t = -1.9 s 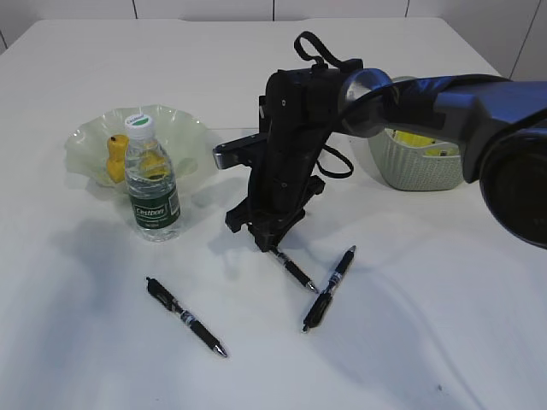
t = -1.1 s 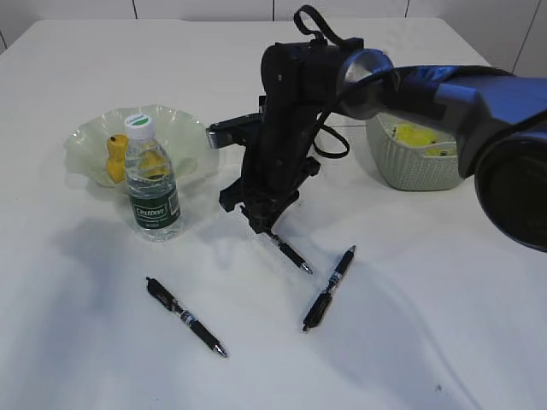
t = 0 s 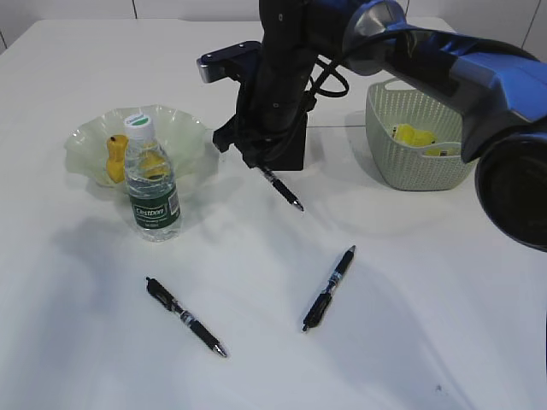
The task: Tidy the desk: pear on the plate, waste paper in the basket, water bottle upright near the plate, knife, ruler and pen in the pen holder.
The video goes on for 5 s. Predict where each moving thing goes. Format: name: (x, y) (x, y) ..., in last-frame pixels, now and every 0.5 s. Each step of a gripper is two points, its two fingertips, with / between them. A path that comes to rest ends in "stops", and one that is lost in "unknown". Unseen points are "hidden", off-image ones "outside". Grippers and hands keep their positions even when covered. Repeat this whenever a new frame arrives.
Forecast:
black pen: (268, 174) (256, 145) (243, 115) (239, 65) (252, 14) (258, 8) (262, 7) (266, 12) (269, 31) (273, 52) (276, 65)
robot's right gripper: (251, 160)/(258, 157) (237, 127)/(244, 123) (226, 94)/(233, 91) (222, 43)/(230, 40) outside outside outside outside (262, 24)/(269, 21) (273, 45)/(280, 43) (274, 53)/(281, 50)

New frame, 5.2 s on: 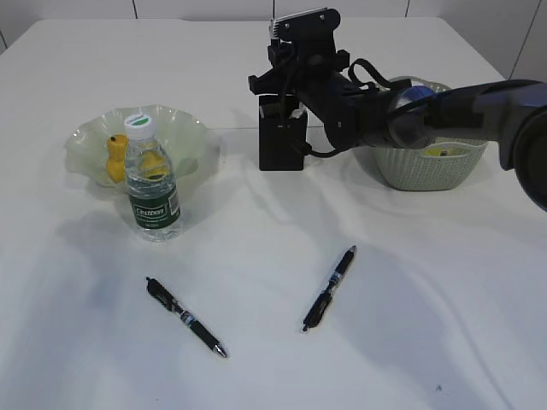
black pen: (276, 71) (275, 86) (273, 120) (273, 120) (273, 120) (273, 120) (273, 120) (273, 120) (273, 120) (273, 120) hidden
robot's right gripper: (274, 52)/(281, 50) (274, 62)/(281, 60) (267, 68)/(287, 62) (269, 41)/(290, 36) (275, 12)/(298, 7) (283, 4)/outside (290, 45)/(310, 40) (314, 69)/(335, 66) (319, 125)/(338, 116) (291, 142)/(309, 131) (229, 170)/(248, 157)

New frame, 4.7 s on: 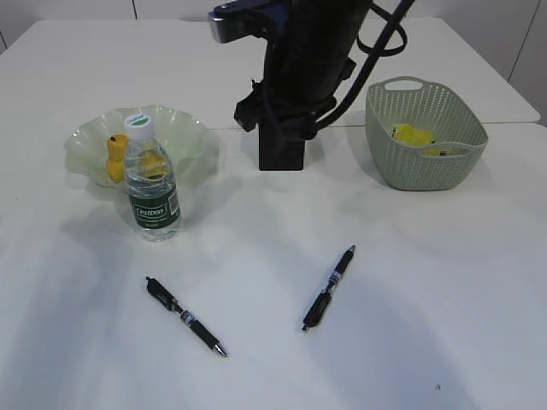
black pen: (185, 317) (185, 317) (185, 317) (185, 317) (185, 317) (185, 317) (185, 317) (185, 317) (185, 317) (191, 314) (196, 310)
robot's right gripper: (270, 149)/(289, 138) (216, 189)/(235, 175) (191, 218)/(212, 206) (177, 257)/(197, 242) (167, 290)/(188, 274) (150, 287)/(178, 267) (145, 289)/(172, 269) (154, 304)/(180, 284) (166, 318)/(190, 296) (178, 312)/(199, 292) (183, 310)/(197, 296)

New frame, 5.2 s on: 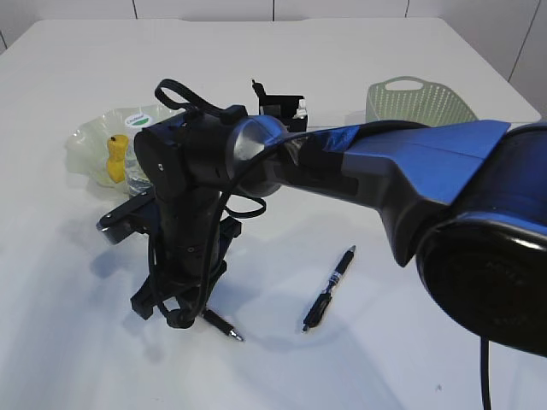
black pen: (197, 309) (200, 310) (204, 311) (207, 308) (204, 285) (205, 246) (225, 208) (250, 173) (276, 138) (285, 111) (273, 72)
robot's right gripper: (187, 309)/(196, 300) (191, 307)/(198, 301) (196, 310)/(201, 304) (198, 309)/(204, 304) (202, 289)/(208, 284) (194, 241)/(200, 236) (226, 201)/(232, 197) (265, 167)/(270, 163) (272, 131)/(278, 128) (278, 106)/(283, 103) (268, 62)/(274, 59)

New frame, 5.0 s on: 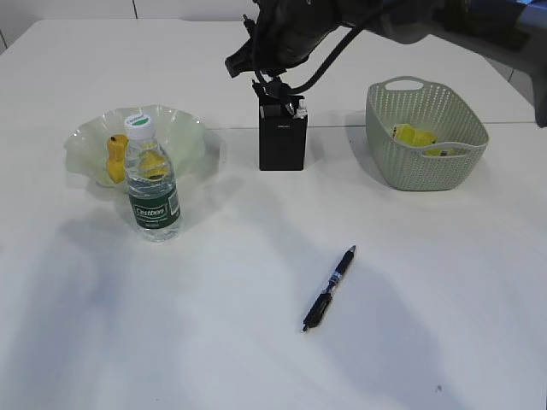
black pen: (273, 74) (264, 49) (266, 43) (268, 39) (280, 29) (278, 49) (273, 55) (271, 73) (270, 72) (272, 73) (273, 81)
robot's right gripper: (269, 65)/(274, 62) (259, 42)/(264, 39) (265, 42)/(270, 40) (264, 37)/(270, 35) (279, 21)/(284, 20) (277, 48)/(282, 46) (273, 51)/(278, 50) (271, 76)/(276, 74) (272, 72)/(277, 70) (274, 74)/(278, 72) (274, 76)/(279, 75)

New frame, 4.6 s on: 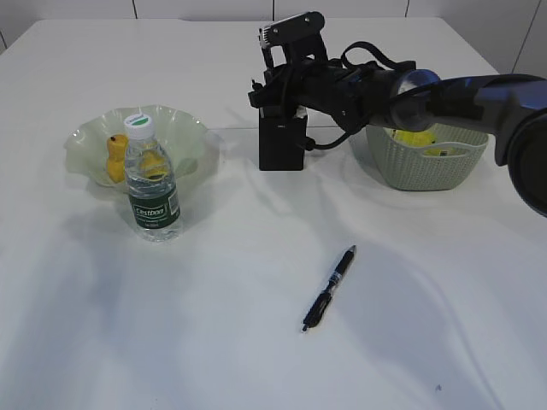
black pen: (272, 73) (274, 83) (276, 93) stops
robot's left gripper: outside outside outside outside outside outside outside/(0, 142) (24, 137)/(55, 144) (67, 129)/(96, 137) (104, 121)/(133, 129) (129, 111)/(157, 120)
robot's right gripper: (274, 75)/(279, 73) (274, 77)/(280, 74) (272, 77)/(281, 74) (272, 77)/(283, 73) (283, 48)/(294, 45) (298, 5)/(310, 2) outside outside outside stops

